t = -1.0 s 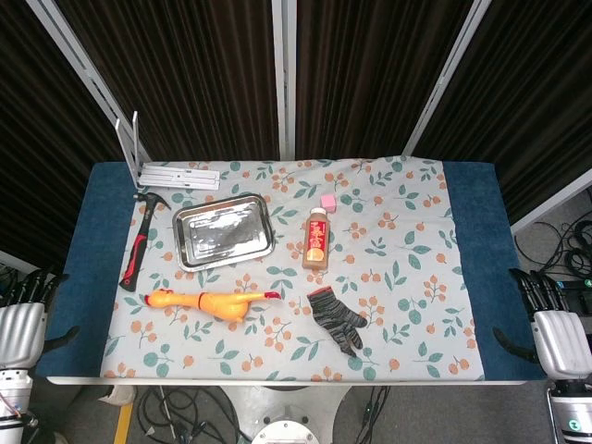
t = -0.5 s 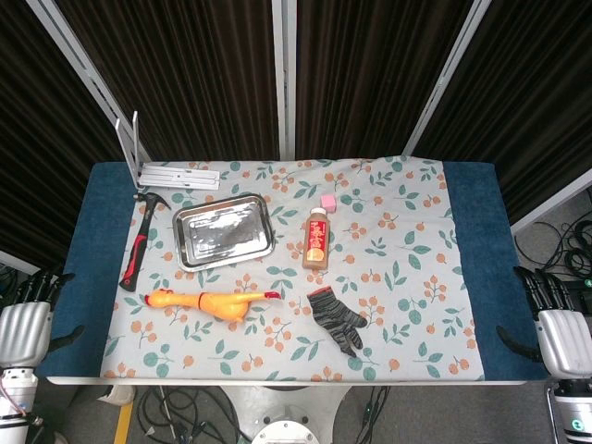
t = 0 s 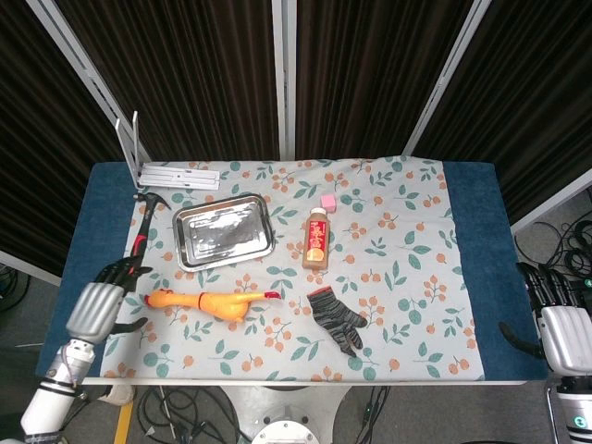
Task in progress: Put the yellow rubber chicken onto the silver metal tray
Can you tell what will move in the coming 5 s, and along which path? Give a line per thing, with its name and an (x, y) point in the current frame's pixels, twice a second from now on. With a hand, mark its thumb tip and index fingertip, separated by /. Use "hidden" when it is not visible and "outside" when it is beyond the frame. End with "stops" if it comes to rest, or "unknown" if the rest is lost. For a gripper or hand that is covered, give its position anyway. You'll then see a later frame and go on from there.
yellow rubber chicken: (214, 302) (214, 302) (214, 302) (212, 301) (213, 292) (245, 292) (268, 277) (276, 273) stops
left robot hand: (146, 319)/(152, 269) (188, 320)/(196, 275) (188, 314)/(194, 284) (185, 310)/(188, 293) (181, 309)/(182, 296) (208, 304)/(210, 291) (235, 290)/(235, 277) (240, 286)/(240, 272) stops
right robot hand: (500, 323)/(518, 264) (504, 324)/(523, 264) (503, 323)/(521, 264) (502, 323)/(520, 264) (499, 326)/(516, 265) (440, 318)/(438, 251) (361, 300)/(330, 239) (309, 296)/(278, 243) (306, 291)/(279, 253) (304, 293)/(281, 260) (310, 289)/(277, 236)

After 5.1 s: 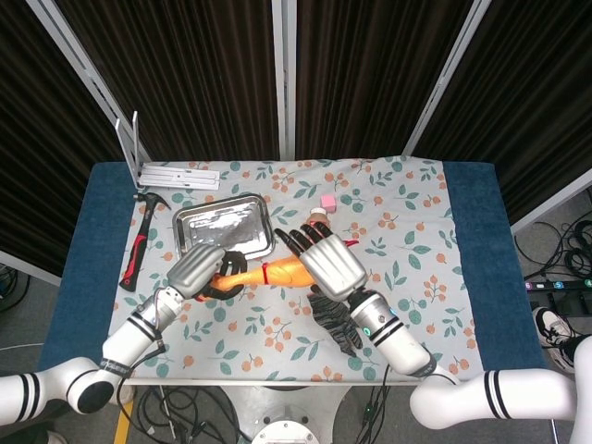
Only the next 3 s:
yellow rubber chicken: (278, 272) (278, 273) (278, 279) (278, 272) (252, 253) (228, 227) (228, 229)
left robot hand: (242, 286)/(241, 273) (242, 286)/(241, 273) (240, 283)/(241, 271) (240, 284)/(240, 271) (222, 267)/(220, 254) (204, 244)/(199, 233) (204, 247)/(202, 234)
right robot hand: (312, 288)/(276, 230) (309, 289)/(287, 252) (305, 302)/(284, 267) (310, 289)/(287, 247) (350, 280)/(324, 217) (397, 285)/(378, 220) (407, 284)/(392, 218)

